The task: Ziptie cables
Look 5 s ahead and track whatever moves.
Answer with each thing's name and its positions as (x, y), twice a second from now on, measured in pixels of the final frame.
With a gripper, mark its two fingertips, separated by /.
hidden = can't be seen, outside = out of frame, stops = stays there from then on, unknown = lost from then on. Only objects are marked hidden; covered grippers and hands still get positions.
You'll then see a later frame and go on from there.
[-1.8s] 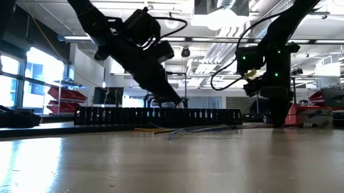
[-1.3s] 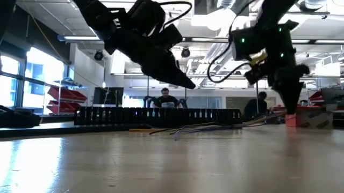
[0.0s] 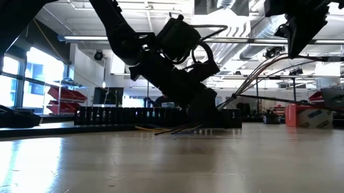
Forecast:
bundle of multicolored cables: (236, 95) (208, 95) (179, 94) (150, 94) (155, 99) (156, 111) (159, 115) (161, 117) stops
long flat black duct cover: (62, 130) (63, 130) (65, 130) (67, 130) (67, 130) (67, 130) (69, 131) (72, 131) stops
robot's left gripper: (224, 125)/(227, 128) (196, 76)/(196, 76) (115, 78)/(115, 78) (110, 97)/(110, 97) (114, 115)/(114, 115) (111, 117)/(109, 118) (119, 109)/(117, 110) (138, 97)/(137, 97) (126, 66)/(127, 66) (91, 52)/(92, 52) (83, 54)/(84, 54)
robot's right gripper: (292, 57)/(292, 57) (273, 46)/(273, 46) (221, 74)/(221, 74) (210, 90)/(210, 90) (212, 90)/(212, 90) (212, 105)/(212, 105) (219, 91)/(214, 91) (215, 93)/(207, 95) (194, 80)/(184, 81) (130, 70)/(120, 72) (66, 121)/(61, 116)

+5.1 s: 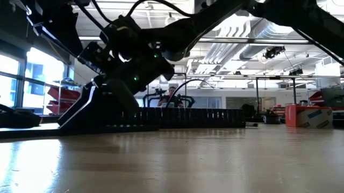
bundle of multicolored cables: (162, 117) (177, 118) (194, 118) (198, 118) (202, 118) (206, 118) stops
black slotted cable duct: (159, 117) (174, 118) (192, 118) (197, 118) (201, 118) (205, 118) stops
long flat black duct cover: (73, 131) (71, 130) (83, 131) (97, 134) (110, 136) (124, 138) (166, 138) (184, 137) (179, 138) (176, 137) (181, 122)
robot's left gripper: (84, 57)/(85, 56) (91, 56)/(92, 55) (95, 53)/(96, 52) (98, 50)/(100, 49) (99, 48)/(101, 47) (100, 48)/(101, 47) (105, 41)/(107, 40) (110, 39)/(111, 38) (118, 37)/(120, 36) (130, 47)/(132, 46) (131, 40)/(134, 38)
robot's right gripper: (65, 128)/(62, 122) (97, 150)/(92, 145) (120, 154)/(116, 152) (133, 126)/(128, 124) (140, 151)/(138, 150) (201, 152)/(201, 152) (251, 111)/(250, 111) (265, 108)/(233, 112) (233, 140)/(209, 135) (225, 161)/(212, 153) (229, 131)/(216, 127)

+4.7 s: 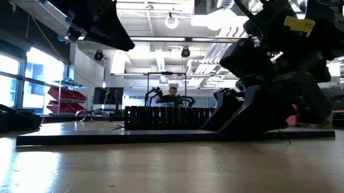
long flat black duct cover: (175, 136) (185, 112) (195, 88) (201, 87) stops
robot's left gripper: (130, 47)/(133, 46) (132, 37)/(134, 35) (127, 26)/(129, 24) (129, 64)/(129, 64) (138, 75)/(138, 75) (139, 83)/(139, 83) stops
robot's right gripper: (223, 158)/(211, 151) (232, 105)/(218, 103) (223, 78)/(214, 78) (217, 85)/(209, 87) (214, 82)/(206, 86) (220, 85)/(211, 89) (220, 85)/(211, 88) (222, 82)/(212, 87) (225, 87)/(214, 89) (220, 87)/(210, 89) (218, 79)/(209, 80)

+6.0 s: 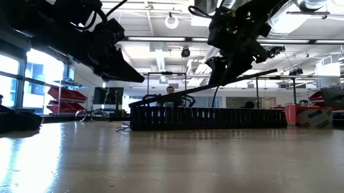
black slotted cable duct: (209, 118) (209, 118) (210, 118) (207, 118) (207, 118) (208, 118) (212, 119) (218, 119) (218, 119) (218, 119) (215, 119)
long flat black duct cover: (203, 88) (206, 91) (203, 102) (204, 110) (203, 122) (203, 122) (203, 123) (203, 123) (203, 123) (203, 123) (197, 123)
robot's left gripper: (143, 81)/(143, 81) (145, 101)/(145, 101) (146, 105)/(146, 105) (151, 100)/(151, 100) (152, 99)/(152, 99) (151, 97)/(151, 97) (149, 79)/(149, 79) (137, 77)/(137, 77) (138, 86)/(138, 86) (139, 85)/(139, 85) (133, 79)/(133, 79)
robot's right gripper: (221, 85)/(211, 87) (224, 89)/(214, 90) (225, 97)/(216, 99) (218, 103)/(218, 103) (211, 94)/(209, 94) (218, 110)/(215, 109) (218, 120)/(214, 119) (188, 102)/(185, 103) (186, 117)/(180, 114) (193, 129)/(185, 128) (188, 137)/(185, 135)

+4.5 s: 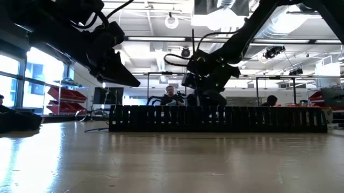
bundle of multicolored cables: (214, 121) (210, 122) (204, 124) (200, 125) stops
black slotted cable duct: (218, 119) (215, 119) (211, 120) (209, 121) stops
long flat black duct cover: (203, 123) (197, 123) (190, 125) (185, 126) (181, 127) (176, 127) (180, 122) (190, 91) (214, 40) (218, 20) (207, 61)
robot's left gripper: (139, 85)/(139, 85) (133, 79)/(133, 79) (130, 76)/(130, 76) (129, 77)/(129, 77) (131, 79)/(131, 79) (131, 80)/(131, 80) (136, 56)/(136, 56) (132, 30)/(132, 30) outside outside outside
robot's right gripper: (193, 129)/(185, 128) (188, 137)/(185, 135) (178, 127)/(177, 124) (175, 113)/(162, 113) (169, 142)/(156, 139) (159, 153)/(153, 150) (156, 141)/(153, 138) (171, 101)/(167, 100) (193, 42)/(189, 44) outside/(216, 10) (205, 71)/(191, 78)

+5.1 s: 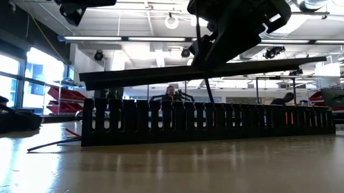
long flat black duct cover: (204, 72) (200, 74) (201, 82) (205, 93) (205, 119) (205, 125) (205, 126) (205, 126) (204, 126) (201, 126) (198, 126)
robot's left gripper: outside (119, 38)/(119, 38) (123, 46)/(123, 46) (125, 45)/(125, 45) (125, 45)/(125, 45) (136, 54)/(136, 54) (145, 73)/(145, 73) (147, 93)/(147, 93) (133, 117)/(133, 117) (132, 112)/(132, 112) (128, 114)/(128, 114)
robot's right gripper: (203, 70)/(190, 77) (205, 85)/(190, 90) (200, 74)/(185, 79) (203, 79)/(189, 82) (197, 82)/(194, 83) (197, 74)/(187, 76) (181, 92)/(175, 93) (155, 120)/(151, 119) (160, 128)/(158, 130) (153, 106)/(150, 106) (165, 127)/(156, 126)

